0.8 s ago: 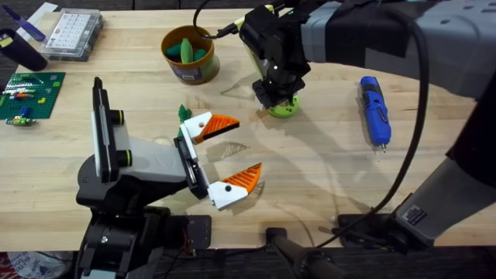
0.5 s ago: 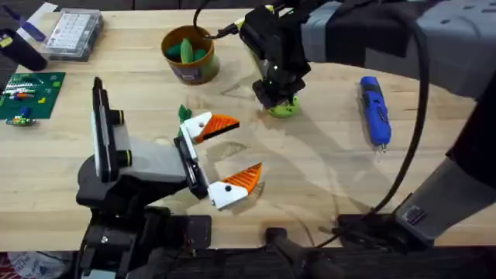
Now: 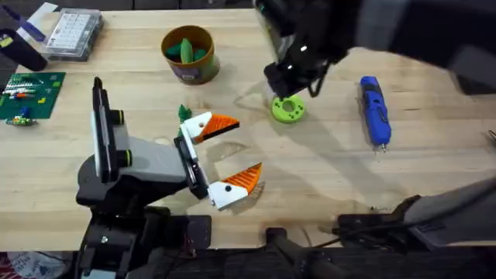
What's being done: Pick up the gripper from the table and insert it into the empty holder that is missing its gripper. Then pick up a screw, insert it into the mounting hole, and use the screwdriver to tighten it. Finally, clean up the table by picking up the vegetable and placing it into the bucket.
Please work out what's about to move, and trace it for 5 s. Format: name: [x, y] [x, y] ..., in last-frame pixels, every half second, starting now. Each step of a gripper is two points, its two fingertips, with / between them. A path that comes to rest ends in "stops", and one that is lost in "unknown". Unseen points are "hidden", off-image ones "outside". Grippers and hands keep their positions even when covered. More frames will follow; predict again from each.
right gripper: [277, 90]/[296, 79] [277, 88]/[319, 68] [276, 97]/[316, 77] [274, 106]/[313, 86] [272, 108]/[304, 91] [272, 105]/[295, 94] [275, 104]/[292, 96] [278, 103]/[290, 98] [281, 103]/[287, 99] [282, 102]/[286, 100] [285, 98]/[288, 95]

